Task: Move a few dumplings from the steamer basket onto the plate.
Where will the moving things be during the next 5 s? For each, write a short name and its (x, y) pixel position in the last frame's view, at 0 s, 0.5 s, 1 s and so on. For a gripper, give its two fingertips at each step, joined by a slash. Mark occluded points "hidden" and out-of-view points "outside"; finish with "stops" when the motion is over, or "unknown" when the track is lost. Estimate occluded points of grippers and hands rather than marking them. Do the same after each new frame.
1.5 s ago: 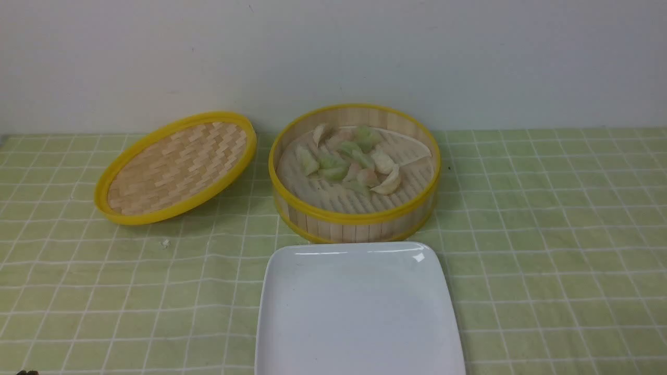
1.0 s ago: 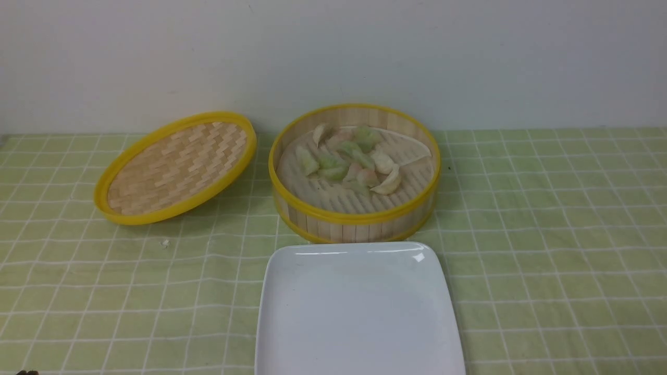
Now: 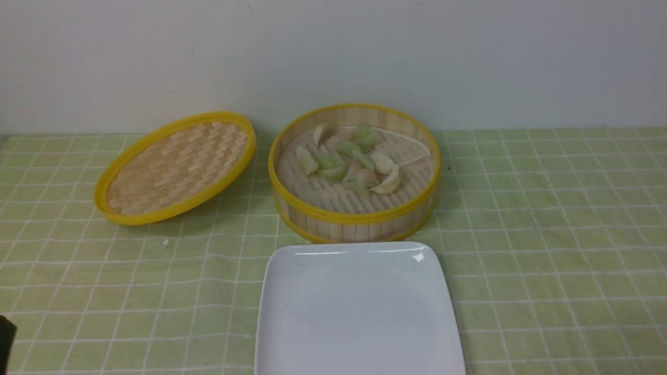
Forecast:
white dumpling: (389, 182) (389, 182) (389, 182) (389, 182) (389, 182) (389, 182) (394, 185) (417, 123) (398, 264) (387, 315) (382, 307)
robot's left gripper: (12, 336)/(12, 336) outside outside (46, 308)/(46, 308) (42, 311)/(42, 311) (42, 311)/(42, 311) (42, 312)/(42, 312) (42, 310)/(42, 310) (96, 269)/(96, 269) (240, 149)/(240, 149) (303, 139)/(318, 148)
robot's right gripper: outside outside outside (543, 104)/(543, 104) (423, 121)/(430, 120) (376, 163)/(402, 158) (389, 174)/(396, 173) (410, 109)/(420, 107) (382, 300)/(391, 296) (378, 323)/(409, 311) (405, 250)/(436, 235)

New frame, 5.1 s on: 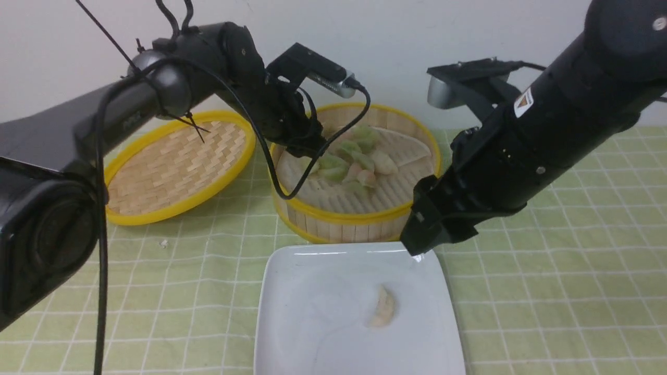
green dumpling: (306, 160) hidden hidden hidden hidden (326, 311) (331, 318) (335, 323) stops
robot's left gripper: (304, 139)/(323, 151) (302, 157)/(322, 177) (316, 166)/(318, 169) (308, 126)/(311, 129) (302, 141)/(306, 143) (329, 297)/(332, 299) (324, 280)/(347, 296) (343, 184)/(343, 184) (213, 172)/(213, 172) (77, 246)/(77, 246) (37, 264)/(37, 264)
robot's right gripper: (410, 245)/(442, 229) (412, 243)/(444, 227) (413, 243)/(445, 228) (412, 244)/(444, 228) (424, 242)/(456, 225) (444, 234)/(480, 219) (471, 202)/(501, 189) outside outside outside outside

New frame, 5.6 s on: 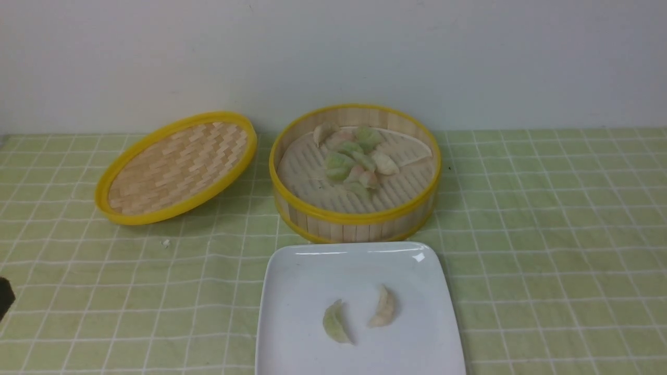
robot's left gripper: (6, 286)/(6, 286) outside stops

